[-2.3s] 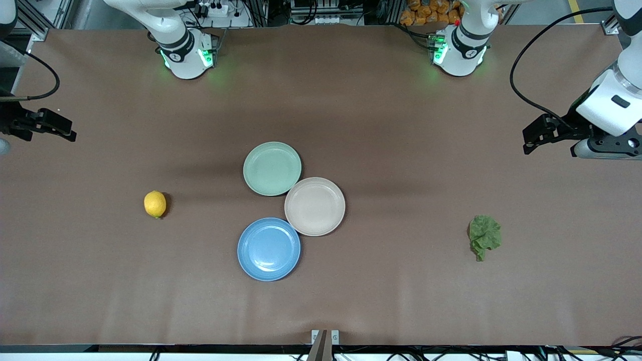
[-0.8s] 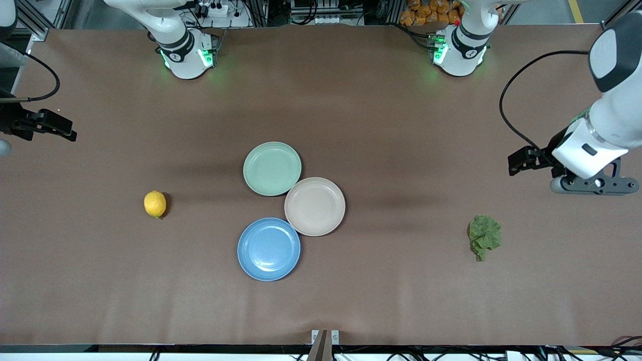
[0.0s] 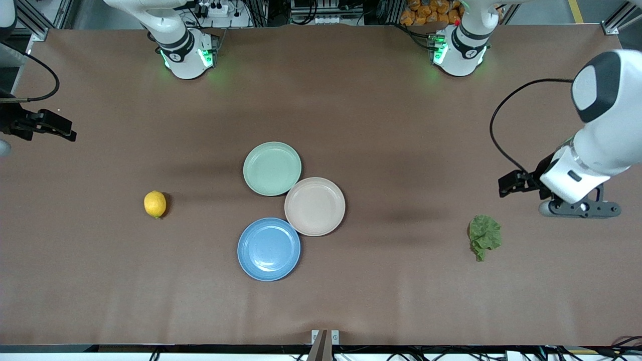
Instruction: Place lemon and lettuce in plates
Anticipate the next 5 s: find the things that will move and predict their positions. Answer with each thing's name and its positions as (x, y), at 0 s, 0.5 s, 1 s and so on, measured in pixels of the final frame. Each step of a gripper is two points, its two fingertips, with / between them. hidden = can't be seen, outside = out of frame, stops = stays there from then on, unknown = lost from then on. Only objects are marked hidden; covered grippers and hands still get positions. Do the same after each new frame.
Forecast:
robot's left gripper: (501, 195)/(538, 196) (489, 213)/(522, 214) (482, 221)/(513, 221) (481, 223)/(512, 223) (481, 223)/(512, 223) (481, 223)/(512, 223) (480, 223)/(511, 223) (487, 232)/(518, 232) (485, 233)/(515, 232) (479, 234)/(508, 234) (475, 239)/(504, 239)
robot's right gripper: (34, 137)/(74, 138) (35, 134)/(75, 134) (44, 133)/(82, 134) (55, 143)/(92, 144) (66, 152)/(101, 152) (76, 160)/(109, 161) (85, 166)/(117, 167) (90, 169)/(122, 170) (94, 171)/(125, 171) (100, 176)/(130, 176) (103, 181)/(133, 180)

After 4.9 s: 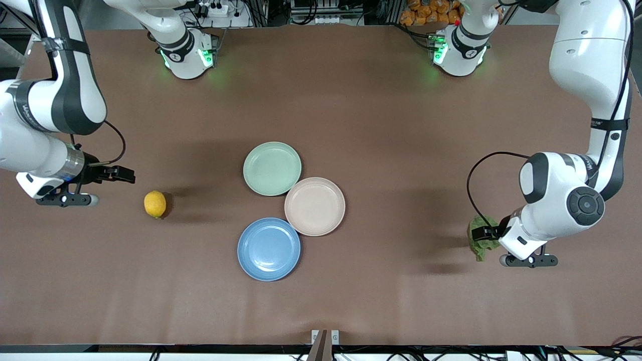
green lettuce leaf: (485, 237) (485, 237) (485, 237) (485, 237) (485, 237) (485, 237) (485, 237) (485, 238) (481, 241) (474, 244) (464, 245)
robot's left gripper: (476, 239)/(505, 238) (475, 244)/(504, 243) (475, 245)/(503, 244) (471, 245)/(498, 244) (470, 244)/(496, 243) (468, 243)/(494, 241) (469, 242)/(491, 241) (477, 243)/(481, 243) (479, 246)/(480, 246) (473, 248)/(475, 248) (462, 249)/(463, 249)
robot's right gripper: (103, 180)/(133, 180) (106, 183)/(136, 182) (111, 188)/(141, 186) (117, 193)/(146, 191) (124, 196)/(152, 195) (133, 200)/(160, 199) (139, 202)/(165, 201) (142, 202)/(168, 202) (145, 205)/(170, 204) (150, 205)/(167, 205) (150, 205)/(167, 205)

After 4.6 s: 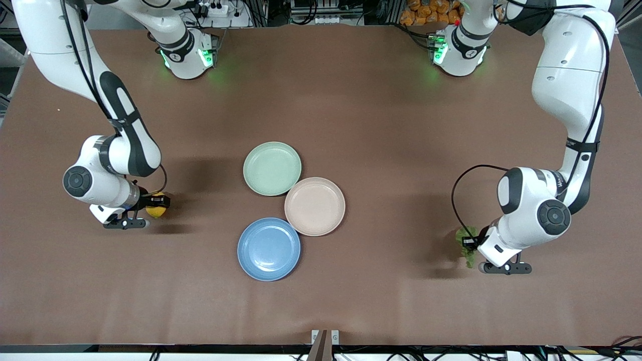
yellow lemon: (155, 205) (155, 205) (155, 205) (154, 205) (155, 205) (158, 207) (161, 210) (169, 213) (181, 215) (195, 216) (198, 216)
green lettuce leaf: (471, 245) (461, 245) (449, 243) (436, 241) (424, 239) (412, 235) (399, 230) (384, 224) (367, 216) (351, 208) (345, 208)
robot's left gripper: (469, 249)/(470, 249) (460, 249)/(461, 249) (445, 246)/(446, 246) (434, 244)/(435, 244) (423, 241)/(424, 241) (410, 237)/(411, 237) (397, 232)/(399, 232) (378, 223)/(379, 223) (362, 214)/(363, 214) (347, 206)/(348, 206) (330, 201)/(331, 200)
robot's right gripper: (150, 205)/(167, 205) (150, 205)/(167, 205) (149, 205)/(166, 205) (148, 206)/(166, 205) (148, 207)/(165, 206) (151, 209)/(168, 208) (154, 211)/(172, 210) (162, 215)/(180, 213) (175, 217)/(193, 216) (189, 217)/(208, 216) (201, 216)/(220, 216)

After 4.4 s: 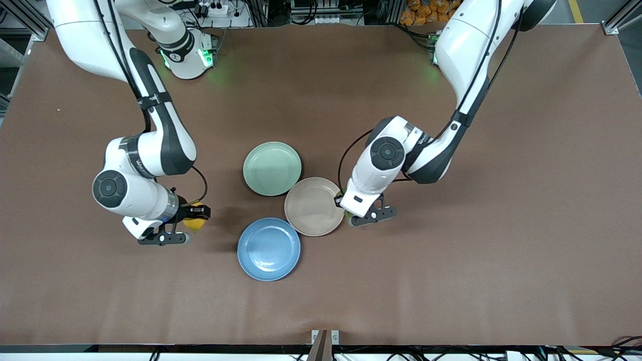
yellow lemon: (195, 216) (198, 216) (201, 216) (205, 216) (208, 216) (227, 219) (228, 220) (236, 219) (247, 221) (257, 224) (265, 228)
green lettuce leaf: (352, 208) (345, 208) (339, 208) (332, 208) (325, 209) stops
robot's left gripper: (349, 207)/(350, 206) (332, 201)/(333, 201) (322, 202)/(324, 201) (321, 204)/(323, 203) (310, 202)/(331, 200) (311, 206)/(337, 202) (325, 217)/(351, 213) (342, 227)/(368, 222) (360, 235)/(386, 230) (372, 240)/(398, 235) (378, 242)/(405, 238)
robot's right gripper: (187, 217)/(206, 216) (201, 216)/(220, 216) (201, 216)/(220, 216) (201, 216)/(220, 216) (203, 215)/(221, 215) (222, 219)/(241, 220) (221, 221)/(240, 222) (228, 219)/(247, 220) (239, 217)/(258, 217) (250, 225)/(269, 224) (258, 232)/(277, 231)

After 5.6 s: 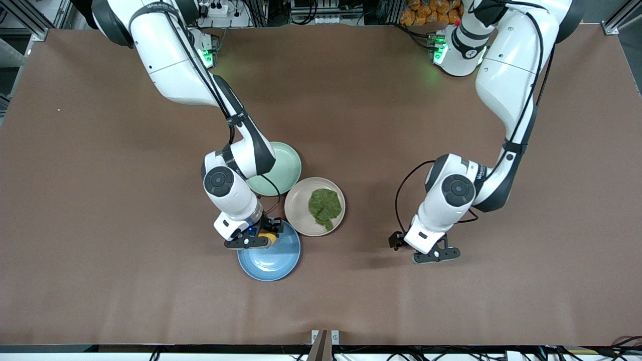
robot's left gripper: (396, 248)/(422, 245) (410, 252)/(437, 249) (427, 249)/(455, 246) (437, 234)/(466, 231) (441, 217)/(470, 213) (444, 204)/(472, 200) (453, 191)/(482, 188) (462, 185)/(494, 183) (476, 176)/(510, 175) (490, 168)/(525, 167) (495, 162)/(532, 162)
robot's right gripper: (260, 236)/(278, 235) (256, 237)/(282, 235) (250, 233)/(277, 231) (231, 230)/(259, 227) (202, 225)/(231, 221) (183, 220)/(212, 213) (155, 211)/(185, 204) (140, 204)/(170, 196) (116, 193)/(147, 186) (104, 191)/(136, 185) (95, 185)/(128, 180)

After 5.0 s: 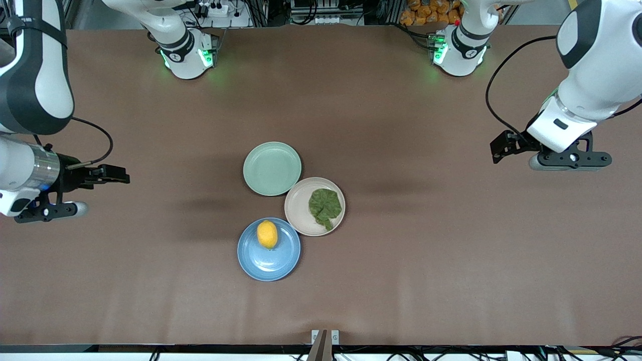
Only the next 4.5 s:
robot's left gripper: (495, 161)/(532, 162) (503, 144)/(542, 145) (513, 132)/(555, 134) (521, 121)/(564, 124) (523, 118)/(567, 121) (520, 117)/(563, 121) stops
robot's right gripper: (95, 185)/(128, 179) (92, 176)/(126, 170) (81, 167)/(114, 163) (67, 159)/(100, 155) (53, 149)/(90, 145) (43, 144)/(81, 140) (36, 142)/(76, 139) (39, 140)/(79, 139) (48, 141)/(88, 138) (45, 141)/(85, 139)

